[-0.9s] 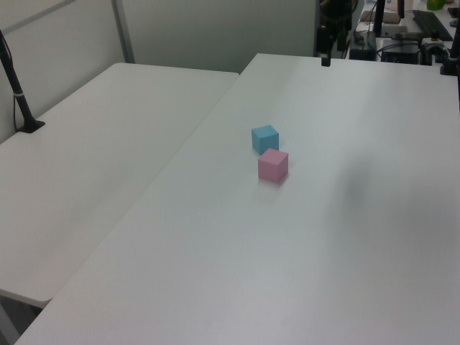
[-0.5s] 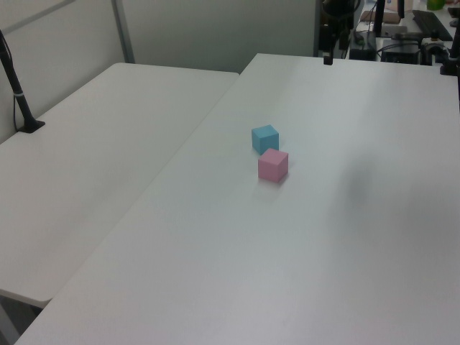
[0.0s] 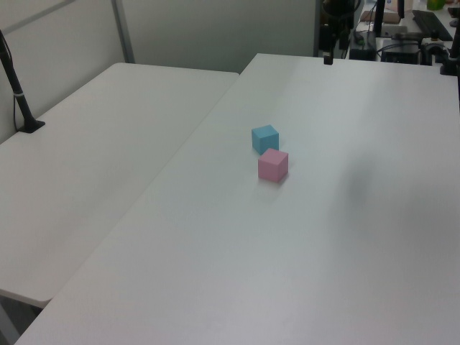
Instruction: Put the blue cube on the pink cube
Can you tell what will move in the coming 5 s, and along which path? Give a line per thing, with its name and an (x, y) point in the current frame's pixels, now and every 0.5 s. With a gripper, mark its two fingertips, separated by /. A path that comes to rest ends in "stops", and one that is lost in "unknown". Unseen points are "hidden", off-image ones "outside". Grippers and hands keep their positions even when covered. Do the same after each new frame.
blue cube: (265, 139) (265, 139) (265, 139) (265, 139) (265, 139) (266, 140) (266, 140) (270, 123) (272, 125) (274, 144) (273, 146)
gripper: (342, 50)/(329, 64) (317, 67)/(313, 82) (284, 109)/(282, 126) (268, 119)/(266, 137) (267, 124)/(265, 142) (268, 120)/(265, 138) (270, 133)/(269, 149) (267, 114)/(263, 125) (277, 123)/(270, 134) (282, 138)/(273, 149) (282, 134)/(270, 149)

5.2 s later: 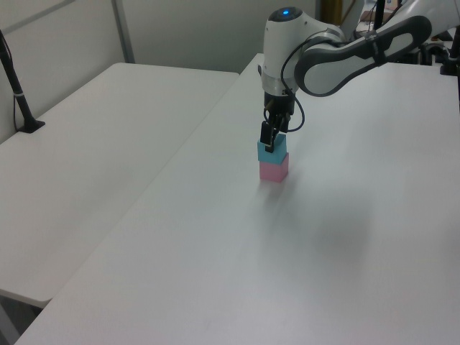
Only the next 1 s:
gripper: (283, 133)/(269, 151) (284, 108)/(270, 125) (333, 53)/(324, 68)

